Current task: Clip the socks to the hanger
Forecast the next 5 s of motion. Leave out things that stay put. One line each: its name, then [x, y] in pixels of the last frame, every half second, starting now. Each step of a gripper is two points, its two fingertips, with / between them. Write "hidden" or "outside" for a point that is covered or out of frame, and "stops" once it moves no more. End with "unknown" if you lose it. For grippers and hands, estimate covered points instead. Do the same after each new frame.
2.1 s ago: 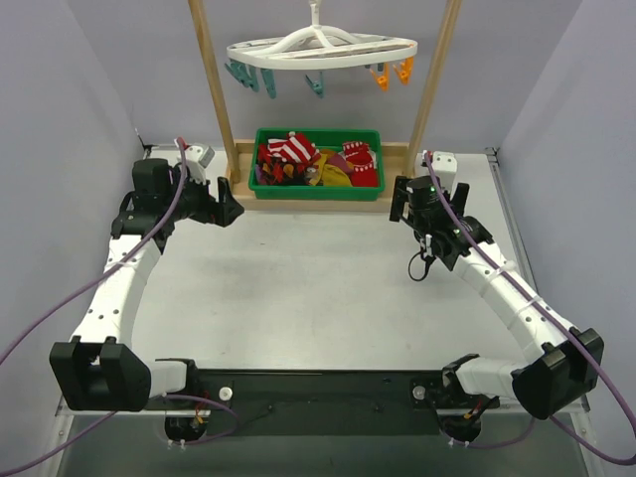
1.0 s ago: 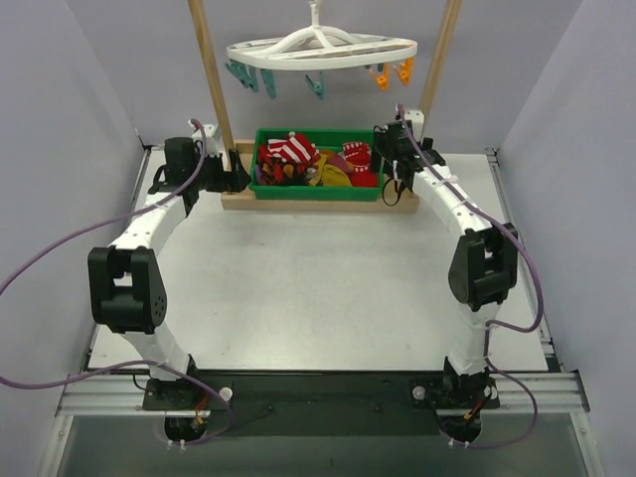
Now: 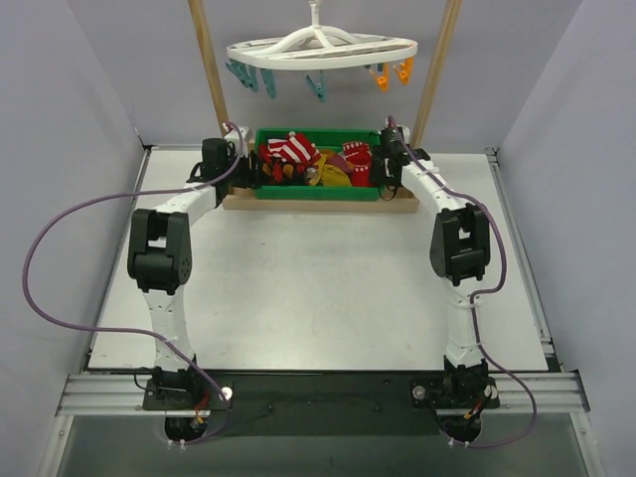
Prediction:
green bin of socks: [317, 164] [318, 167] [313, 203] [315, 242] [323, 252] [325, 252] [325, 252] [325, 252] [325, 252] [328, 263] [332, 281]
wooden hanging stand: [323, 103] [323, 103] [323, 103] [323, 103] [323, 103] [323, 103] [323, 103] [323, 102] [317, 102] [317, 114] [323, 127]
white oval clip hanger: [321, 52] [321, 52] [321, 52] [321, 52] [321, 52] [321, 52] [321, 52] [321, 49] [312, 52] [310, 69] [314, 88]
red and white striped sock: [293, 148] [295, 151] [288, 185] [291, 225] [298, 238] [299, 240] [299, 240] [299, 240] [299, 240] [301, 250] [305, 269]
robot's left gripper: [249, 173]/[266, 176] [254, 175]/[260, 175] [241, 215]/[247, 215] [246, 258]/[253, 260] [247, 257]/[272, 272] [208, 167]/[240, 174] [205, 121]/[238, 127] [208, 110]/[236, 113] [214, 109]/[222, 110] [213, 126]/[222, 128] [214, 148]/[224, 150]
robot's right gripper: [374, 180]/[385, 181] [375, 184]/[377, 184] [372, 219]/[374, 219] [380, 267]/[383, 268] [369, 251]/[401, 254] [399, 163]/[434, 170] [405, 128]/[440, 132] [403, 111]/[433, 115] [410, 108]/[425, 111] [411, 142]/[421, 144] [420, 161]/[428, 163]

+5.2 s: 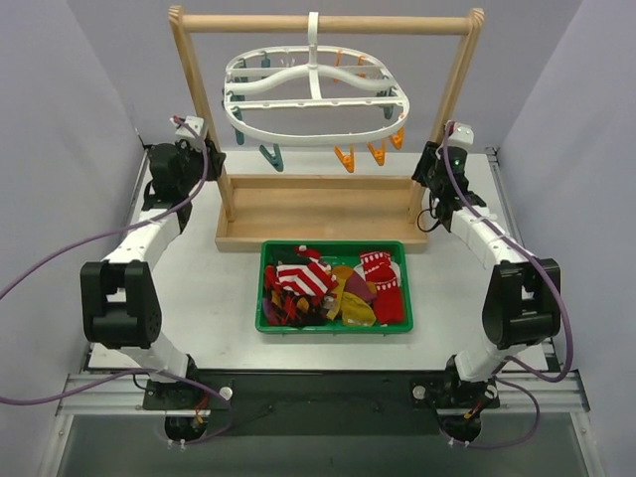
robot's left gripper: [213, 152]/[226, 155] [202, 149]/[234, 159] [202, 171]/[233, 188] [237, 169]/[264, 195] [258, 153]/[283, 180] [262, 143]/[287, 172] [267, 142]/[291, 171] [261, 142]/[286, 166] [252, 138]/[277, 158] [249, 138]/[274, 156] [258, 141]/[280, 160]
robot's right gripper: [421, 164]/[431, 166] [430, 157]/[456, 166] [378, 177]/[401, 173] [352, 212]/[372, 200] [316, 204]/[334, 189] [314, 191]/[333, 174] [304, 181]/[323, 165] [318, 176]/[332, 163] [321, 183]/[331, 173] [324, 182]/[330, 176] [309, 183]/[329, 165]

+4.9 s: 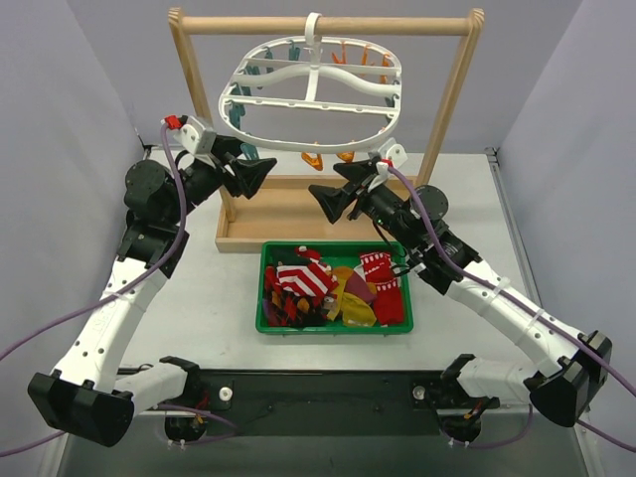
white oval clip hanger: [311, 93] [313, 94] [314, 94] [315, 93] [315, 94] [310, 94] [307, 93] [337, 87] [313, 92] [340, 88] [337, 91]
robot's left gripper: [252, 140]/[276, 158] [269, 145]/[289, 163] [268, 144]/[288, 161] [267, 143]/[286, 159] [266, 142]/[285, 157] [271, 143]/[295, 168] [294, 148]/[313, 175] [285, 197]/[301, 211] [278, 157]/[293, 167] [274, 149]/[285, 155] [268, 144]/[279, 149]
robot's right gripper: [311, 186]/[331, 168] [309, 172]/[321, 161] [310, 173]/[319, 164] [313, 184]/[323, 174] [317, 183]/[320, 180] [319, 181]/[322, 178] [313, 179]/[316, 176] [309, 183]/[309, 183] [319, 185]/[323, 181] [331, 193]/[346, 179] [352, 184]/[373, 170]

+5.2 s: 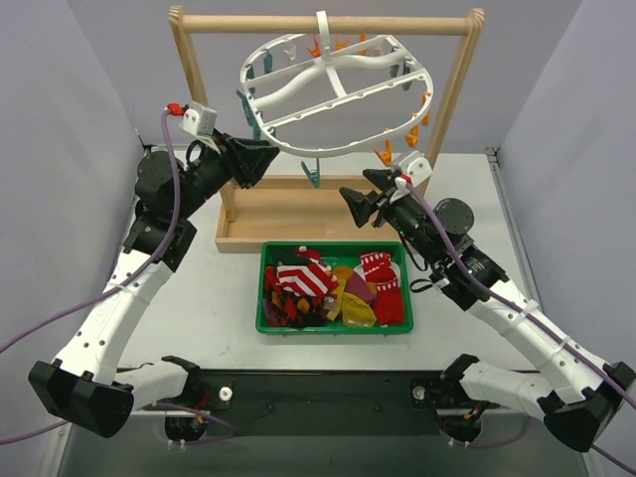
robot's left gripper: [266, 142]/[277, 147] [263, 138]/[273, 142] [256, 132]/[265, 136] [252, 131]/[261, 134] [253, 132]/[263, 136] [254, 134]/[263, 138] [256, 137]/[264, 141] [273, 168]/[282, 174] [284, 165]/[298, 178] [286, 148]/[299, 159] [290, 151]/[297, 155]
robot's right gripper: [343, 187]/[361, 173] [362, 186]/[386, 170] [377, 176]/[403, 162] [368, 175]/[394, 158] [345, 174]/[365, 158] [336, 169]/[353, 154] [327, 165]/[342, 151] [313, 172]/[326, 158] [309, 171]/[321, 158] [307, 172]/[319, 159] [306, 168]/[316, 156]

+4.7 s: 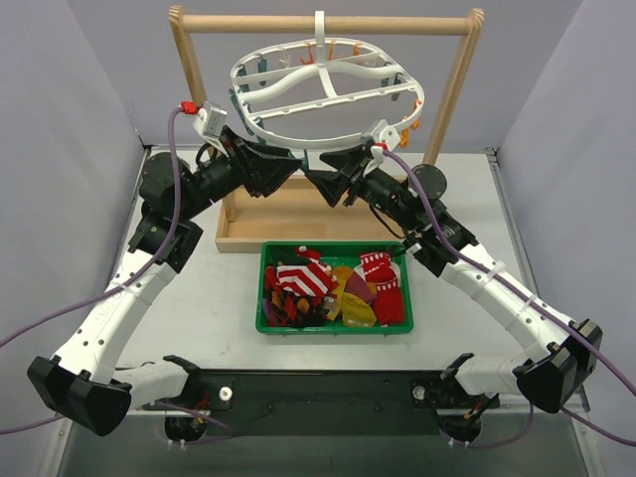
robot's left gripper: [289, 151]/[301, 160] [291, 146]/[294, 149] [291, 146]/[294, 148] [293, 148]/[296, 150] [279, 152]/[298, 164] [285, 150]/[305, 157] [290, 144]/[302, 148] [293, 145]/[299, 147] [292, 148]/[298, 151] [295, 164]/[301, 167] [298, 173]/[304, 176]
robot's right gripper: [307, 170]/[318, 158] [305, 170]/[315, 157] [297, 171]/[307, 159] [298, 164]/[301, 160] [295, 167]/[298, 163] [288, 172]/[291, 168] [287, 169]/[290, 165] [283, 175]/[293, 164] [317, 214]/[347, 189] [335, 254]/[369, 240] [329, 266]/[357, 257]

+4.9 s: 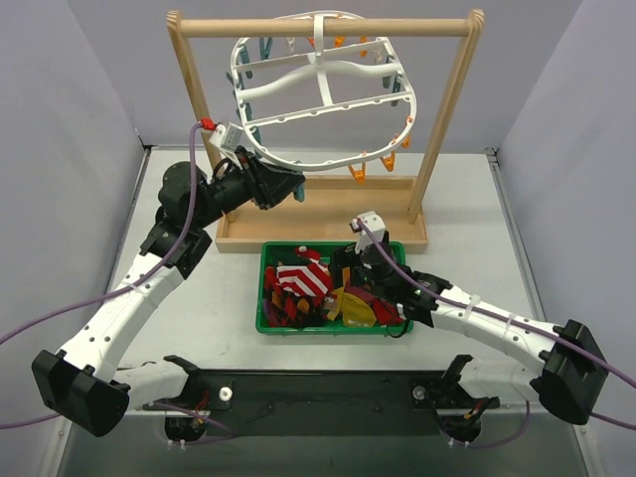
red and white striped sock: [306, 276] [303, 277] [303, 277] [306, 269] [308, 257] [301, 245] [301, 235] [301, 234] [299, 249] [300, 286] [302, 289]
robot's right gripper: [330, 267]/[358, 257] [311, 269]/[336, 259] [313, 277]/[320, 273] [320, 268]/[320, 268] [315, 237]/[315, 237] [303, 222]/[303, 222] [304, 205]/[304, 205] [302, 203]/[302, 203] [309, 221]/[309, 221] [303, 288]/[305, 286] [281, 294]/[299, 271]

